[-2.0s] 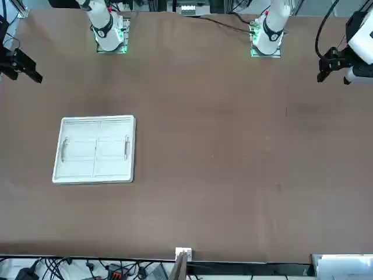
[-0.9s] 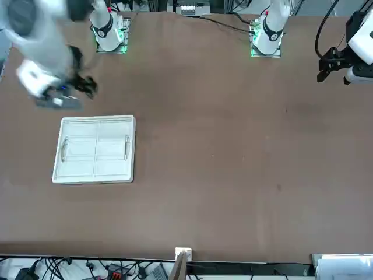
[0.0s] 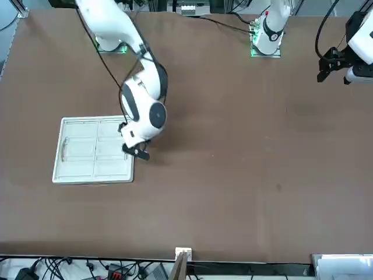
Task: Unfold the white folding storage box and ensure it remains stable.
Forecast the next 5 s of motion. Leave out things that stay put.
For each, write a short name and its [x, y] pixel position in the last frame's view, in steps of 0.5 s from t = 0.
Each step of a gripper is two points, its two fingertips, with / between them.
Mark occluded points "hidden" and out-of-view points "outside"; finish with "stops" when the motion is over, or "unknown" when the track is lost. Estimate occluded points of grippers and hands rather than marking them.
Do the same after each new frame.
white folding storage box: [95, 150] [95, 150] [95, 150] [95, 150] [95, 150] [95, 150] [94, 149] [93, 147] [90, 145] [87, 145] [84, 146]
left gripper: [125, 146]/[126, 142] [126, 150]/[127, 146] [126, 149]/[126, 146] [126, 149]/[127, 145] [126, 149]/[127, 145] [126, 148]/[127, 145] [125, 146]/[126, 143] [124, 143]/[124, 140] [120, 140]/[120, 137] [117, 139]/[117, 136] [115, 140]/[116, 137]

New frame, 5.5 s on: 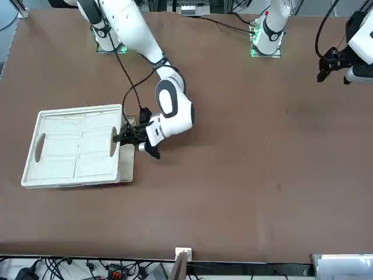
left gripper: [113, 141]/[114, 138] [114, 138]/[115, 135] [115, 135]/[115, 132] [115, 135]/[115, 132] [113, 136]/[113, 132] [113, 135]/[113, 132] [113, 134]/[113, 131] [113, 130]/[113, 126] [113, 127]/[113, 122] [115, 131]/[115, 126] [109, 140]/[108, 135]

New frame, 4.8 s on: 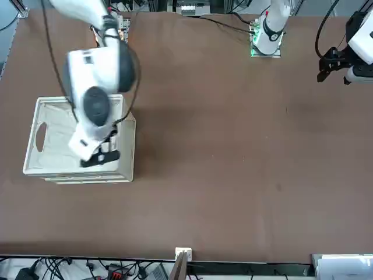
left gripper: [116, 134]/[115, 128] [108, 145]/[108, 140] [109, 152]/[109, 149] [116, 154]/[117, 150] [116, 153]/[117, 149] [117, 152]/[117, 148] [86, 146]/[86, 142] [63, 142]/[64, 138] [61, 141]/[62, 137] [58, 140]/[59, 137] [51, 128]/[52, 124]

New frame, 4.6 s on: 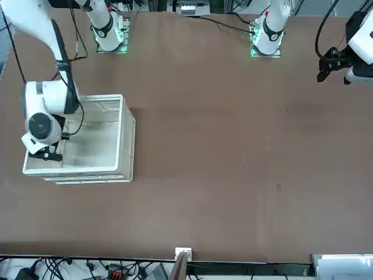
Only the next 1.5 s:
left gripper: [58, 140]/[59, 136] [49, 124]/[50, 120] [41, 110]/[42, 105] [33, 92]/[35, 87]

